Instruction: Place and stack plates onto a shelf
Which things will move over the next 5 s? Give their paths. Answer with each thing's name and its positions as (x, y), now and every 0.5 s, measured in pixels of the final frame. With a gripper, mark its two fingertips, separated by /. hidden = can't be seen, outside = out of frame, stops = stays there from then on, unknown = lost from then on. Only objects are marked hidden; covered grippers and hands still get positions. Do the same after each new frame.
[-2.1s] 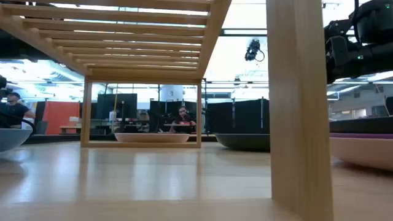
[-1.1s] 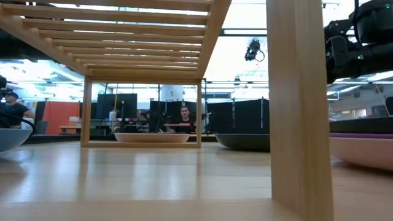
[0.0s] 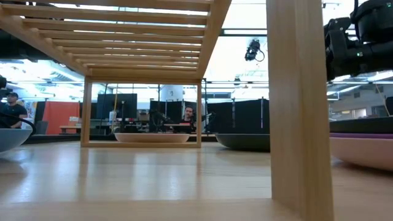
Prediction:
right gripper: (286, 71)/(304, 71) (284, 55)/(302, 55) (289, 70)/(306, 71) (300, 96)/(315, 98) (307, 109)/(322, 111) (309, 117)/(323, 118) (310, 123)/(324, 124) (311, 125)/(325, 127) (311, 127)/(324, 128) (313, 127)/(322, 129) (315, 128)/(320, 130)

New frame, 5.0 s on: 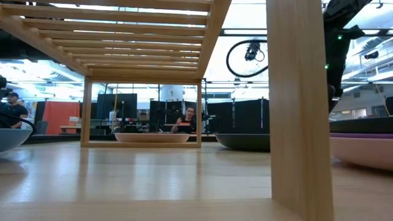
dark green plate: hidden (312, 119) (278, 77) (218, 47) (173, 36) (157, 33) (152, 31) (149, 29) (146, 28) (143, 28) (139, 29)
right gripper: (315, 128)/(320, 130) (310, 114)/(314, 117) (282, 69)/(286, 74) (224, 40)/(228, 45) (184, 29)/(187, 34) (169, 26)/(173, 31) (166, 24)/(170, 29) (164, 22)/(168, 28) (162, 21)/(166, 27) (159, 21)/(166, 28) (156, 20)/(166, 29)

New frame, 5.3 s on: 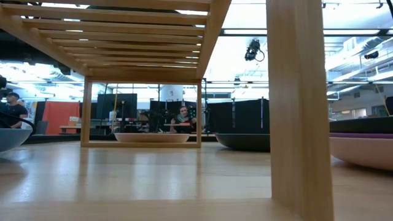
left gripper: (88, 70)/(103, 70) (88, 70)/(103, 70) (81, 57)/(97, 57) (56, 34)/(75, 34) outside outside outside outside outside outside outside
right gripper: (154, 20)/(166, 29) (156, 16)/(169, 25) (158, 14)/(172, 22) stops

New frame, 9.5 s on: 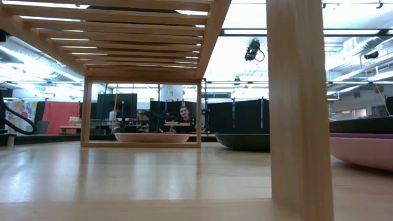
light blue plate: hidden hidden hidden (107, 6) (114, 10) (122, 15) (128, 18) stops
left gripper: outside outside outside (64, 10)/(70, 2) (70, 13)/(76, 5) (77, 19)/(84, 10) (80, 23)/(89, 13) (78, 22)/(90, 11) (74, 17)/(89, 6) stops

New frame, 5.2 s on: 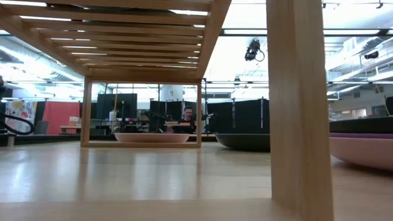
left gripper: (74, 15)/(91, 9) (81, 33)/(97, 30) (90, 47)/(105, 45) (101, 56)/(116, 55) (110, 77)/(121, 75) (115, 107)/(121, 106) (109, 123)/(115, 121) (113, 130)/(120, 127) (119, 135)/(126, 132) (121, 138)/(130, 135) (123, 139)/(130, 136)

